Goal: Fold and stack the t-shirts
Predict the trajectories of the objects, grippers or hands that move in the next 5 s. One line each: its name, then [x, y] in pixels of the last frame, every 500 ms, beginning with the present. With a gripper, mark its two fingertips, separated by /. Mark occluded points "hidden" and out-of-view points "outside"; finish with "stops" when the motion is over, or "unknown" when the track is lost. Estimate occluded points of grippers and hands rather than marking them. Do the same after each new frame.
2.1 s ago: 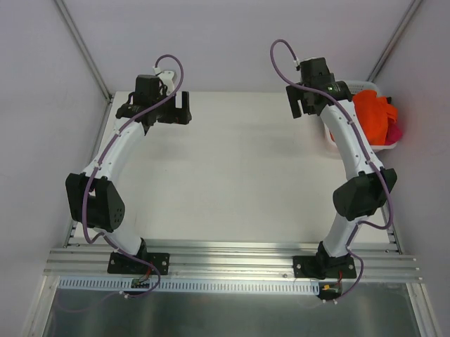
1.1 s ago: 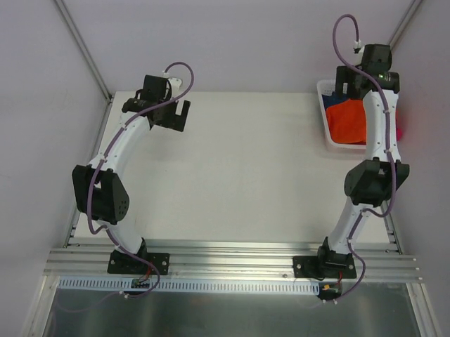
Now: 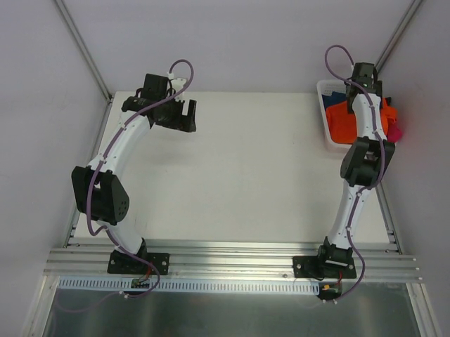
orange t-shirt: [359, 119] [357, 119] [258, 81] [258, 149] [259, 164] [259, 164] [259, 164] [258, 160] [228, 146] [212, 160] [225, 189]
robot's left gripper: [176, 124]/[196, 129] [178, 130]/[198, 135] [170, 131]/[192, 134] [164, 125]/[188, 128] [153, 119]/[178, 121] [149, 123]/[175, 124] [150, 124]/[175, 125] [146, 125]/[172, 124] [110, 122]/[137, 114] stops
robot's right gripper: [361, 112]/[378, 110] [357, 104]/[357, 103] [281, 66]/[281, 66] [269, 135]/[290, 123] [247, 142]/[262, 134] [247, 152]/[257, 147] [249, 154]/[254, 149] [253, 144]/[253, 144] [210, 116]/[210, 116] [232, 98]/[232, 98] [250, 157]/[263, 141]

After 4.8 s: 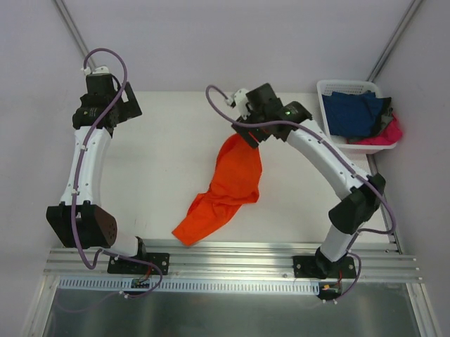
robot's left gripper: [107, 119]/[134, 110] [108, 124]/[135, 115] [101, 131]/[128, 120] [102, 134]/[129, 123] [103, 136]/[130, 125] [104, 139]/[130, 127] [106, 141]/[131, 128] [107, 141]/[132, 128] [108, 141]/[133, 129] [139, 159]/[158, 147] [159, 169]/[173, 156]
robot's right gripper: [250, 140]/[264, 125] [218, 148]/[230, 132] [215, 176]/[221, 168] [200, 192]/[206, 183] [205, 188]/[210, 179] [208, 184]/[213, 175] [211, 181]/[215, 172] [213, 178]/[215, 174] [216, 174]/[216, 174] [222, 154]/[222, 154] [250, 127]/[250, 127]

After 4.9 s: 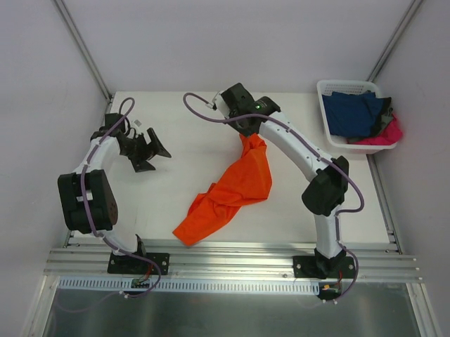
orange t-shirt: [231, 190] [234, 178] [239, 158] [242, 152] [245, 145] [246, 143] [246, 143] [246, 143] [247, 143] [238, 136] [234, 131]
robot's left gripper: [156, 168]/[171, 155] [173, 158]/[188, 148] [188, 167]/[203, 157] [193, 161]/[209, 152] [194, 148]/[210, 142] [192, 158]/[207, 152] [196, 161]/[207, 156] [200, 159]/[206, 156] [204, 158]/[205, 158] [181, 119]/[182, 119] [162, 97]/[163, 97]
robot's right gripper: [249, 128]/[249, 128] [249, 97]/[249, 97] [264, 76]/[264, 76] [254, 53]/[254, 53] [274, 52]/[274, 52] [273, 55]/[273, 55] [273, 56]/[273, 56] [271, 57]/[271, 57] [273, 57]/[273, 57] [288, 70]/[288, 70] [297, 80]/[297, 80]

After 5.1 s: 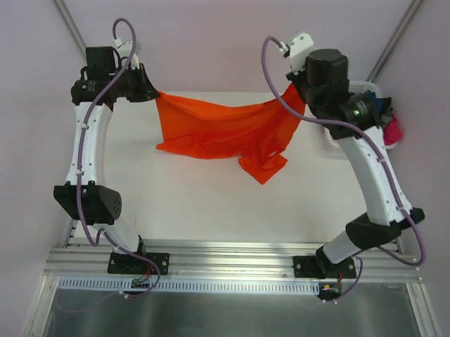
orange t-shirt: [233, 130] [245, 140] [237, 153] [244, 144] [265, 121] [247, 161] [228, 162] [230, 138] [244, 117] [245, 147] [240, 151]
robot's left gripper: [159, 94]/[160, 94] [130, 96]/[131, 97] [126, 95]/[127, 96] [130, 66]/[131, 66] [110, 95]/[112, 95] [113, 102]/[114, 103] [147, 102]/[148, 103] [151, 90]/[152, 90] [136, 81]/[137, 81] [116, 101]/[118, 101] [132, 85]/[133, 86]
robot's right gripper: [310, 78]/[310, 78] [379, 104]/[379, 104] [374, 105]/[374, 105] [346, 79]/[346, 79] [414, 108]/[414, 108] [417, 107]/[417, 107] [313, 89]/[313, 89] [298, 79]/[298, 79] [346, 76]/[346, 76] [398, 113]/[398, 113] [369, 77]/[369, 77]

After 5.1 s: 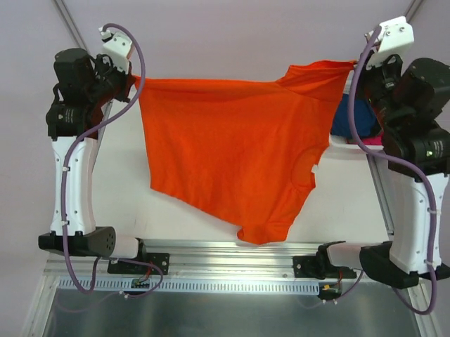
orange t-shirt: [238, 147] [244, 107] [247, 142] [237, 169] [229, 164] [226, 152] [223, 155] stops
robot's left gripper: [132, 77]/[133, 77] [109, 66]/[110, 67] [97, 86]/[98, 87] [139, 104]/[140, 105] [158, 108]/[159, 109] [160, 116]/[160, 117] [155, 108]/[155, 109] [151, 111]/[152, 111] [152, 113]/[153, 113] [141, 116]/[161, 119] [141, 104]/[161, 107]
robot's right gripper: [359, 62]/[359, 62] [400, 71]/[400, 71] [436, 93]/[436, 93] [351, 86]/[351, 86] [296, 98]/[296, 98] [288, 107]/[288, 107] [274, 116]/[274, 116] [276, 125]/[276, 125] [275, 126]/[275, 126] [272, 127]/[285, 119] [269, 125]/[282, 119]

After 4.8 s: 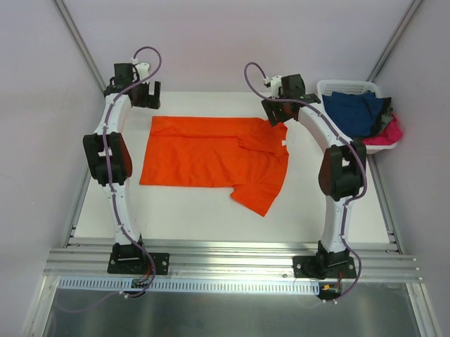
robot's left gripper: [138, 102]/[159, 105] [149, 122]/[168, 121] [145, 147]/[165, 143] [146, 165]/[164, 161] [138, 173]/[155, 167] [138, 173]/[152, 168] [137, 174]/[151, 168] [136, 175]/[149, 170] [135, 178]/[147, 172] [137, 180]/[147, 174] [141, 182]/[146, 179]
robot's right gripper: [271, 122]/[284, 115] [263, 132]/[276, 129] [262, 161]/[274, 158] [259, 201]/[270, 197] [252, 213]/[260, 208] [258, 217]/[265, 212] [259, 219]/[266, 214] [263, 215]/[265, 214] [263, 212]/[263, 212] [262, 207]/[262, 207] [262, 205]/[262, 205]

